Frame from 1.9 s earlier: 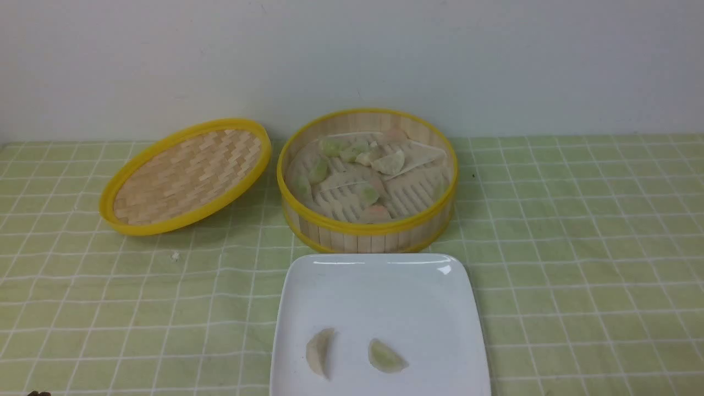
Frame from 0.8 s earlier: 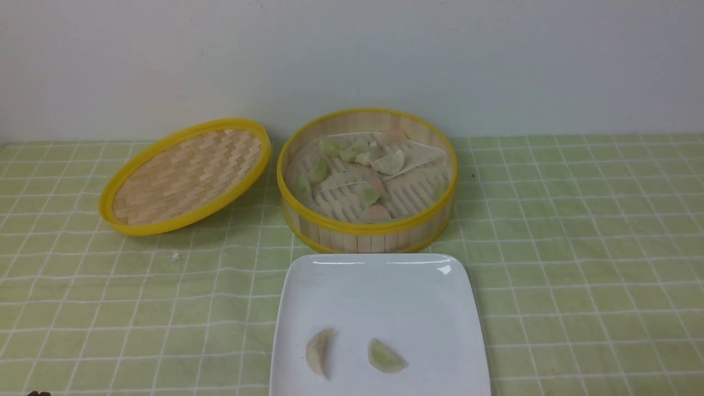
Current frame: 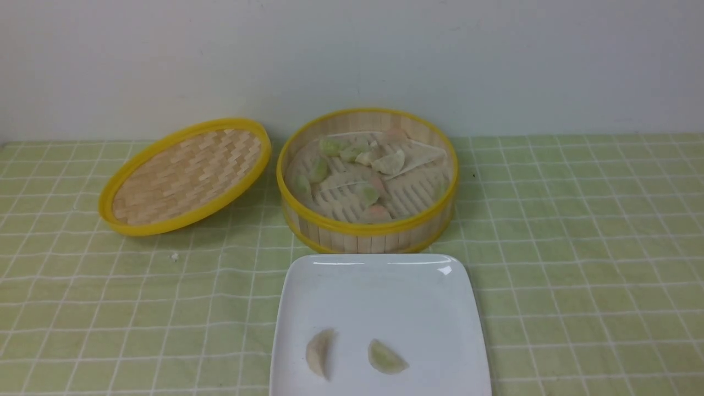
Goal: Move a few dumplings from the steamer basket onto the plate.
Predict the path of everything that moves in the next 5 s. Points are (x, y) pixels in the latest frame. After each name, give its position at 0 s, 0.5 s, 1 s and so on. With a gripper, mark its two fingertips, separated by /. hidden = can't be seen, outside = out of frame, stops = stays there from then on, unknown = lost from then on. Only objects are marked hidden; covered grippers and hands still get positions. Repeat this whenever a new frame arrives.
green dumpling: (303, 186) (303, 186) (303, 186) (303, 186) (303, 186) (313, 191) (324, 222) (334, 270) (344, 318) stops
robot's left gripper: outside (114, 189)/(114, 189) (267, 165)/(267, 165) (307, 153)/(311, 155) (294, 175)/(323, 189) (310, 189)/(318, 194) (324, 129)/(333, 135) (341, 272)/(351, 278) (339, 272)/(367, 289) (264, 277)/(264, 277) (193, 356)/(193, 356)
robot's right gripper: outside outside (678, 206)/(678, 206) (678, 205)/(678, 205) (678, 205)/(678, 205) (678, 207)/(678, 207) (675, 224)/(676, 224) (674, 232)/(675, 232) (665, 208)/(666, 208) (512, 118)/(513, 118) (369, 177)/(396, 169)

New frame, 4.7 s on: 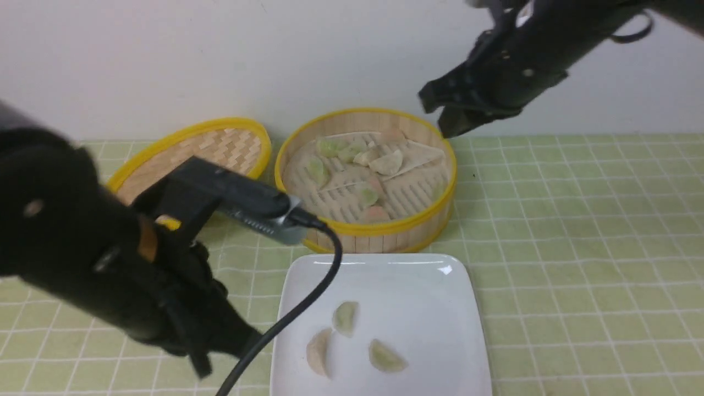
pink dumpling: (375, 215) (376, 212) (376, 209) (388, 202) (412, 251) (429, 308) (440, 300) stops
pink dumpling: (375, 186) hidden hidden hidden hidden (380, 187) hidden hidden hidden hidden (381, 321)
robot's left gripper: (221, 329)/(221, 329) (180, 363)/(180, 363) (164, 367)/(164, 367) (164, 367)/(164, 367) (169, 359)/(169, 359) (169, 359)/(169, 359) (166, 364)/(166, 364) (157, 363)/(157, 363) stops
robot's right gripper: (444, 130)/(451, 128) (360, 197)/(394, 188) (352, 223)/(374, 217) (362, 147)/(388, 139) (396, 299)/(423, 290) (360, 232)/(410, 220) (375, 181)/(406, 173) (373, 193)/(397, 186) (374, 157)/(386, 155) (381, 293)/(393, 288) (382, 307)/(415, 293)

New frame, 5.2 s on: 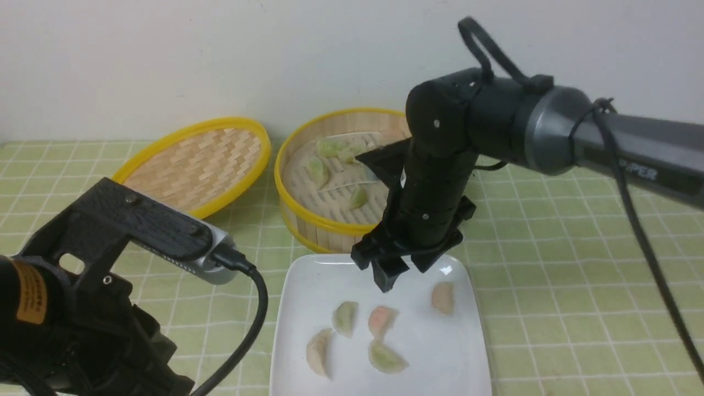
robot's left gripper: (163, 354)/(163, 354) (169, 349)/(169, 349) (196, 334)/(196, 334) (178, 308)/(178, 308) outside outside (22, 354)/(22, 354) outside stops
robot's right gripper: (385, 285)/(418, 269) (587, 66)/(587, 66) outside outside outside outside outside outside outside outside outside

